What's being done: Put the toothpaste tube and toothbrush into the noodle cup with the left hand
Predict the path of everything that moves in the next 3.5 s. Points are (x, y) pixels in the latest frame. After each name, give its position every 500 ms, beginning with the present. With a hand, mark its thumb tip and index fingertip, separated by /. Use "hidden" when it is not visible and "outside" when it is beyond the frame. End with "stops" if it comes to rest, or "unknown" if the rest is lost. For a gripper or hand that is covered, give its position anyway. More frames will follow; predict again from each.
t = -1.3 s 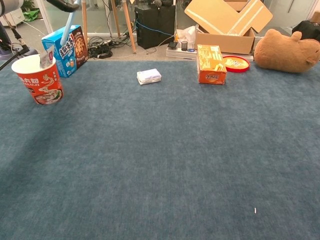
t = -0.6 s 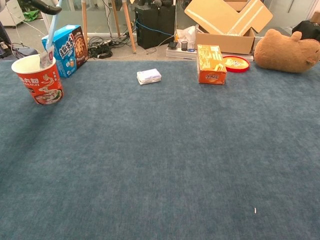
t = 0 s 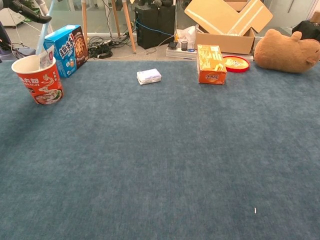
light blue toothbrush: (46, 21) (43, 27) (39, 32) (44, 53) (49, 68) stops
five-fingered robot hand: (47, 14)/(51, 19) (44, 21)/(47, 25) (40, 25)/(44, 29) (40, 27)/(40, 31) (42, 23)/(39, 29) (47, 16)/(42, 29) (18, 14)/(12, 31) outside

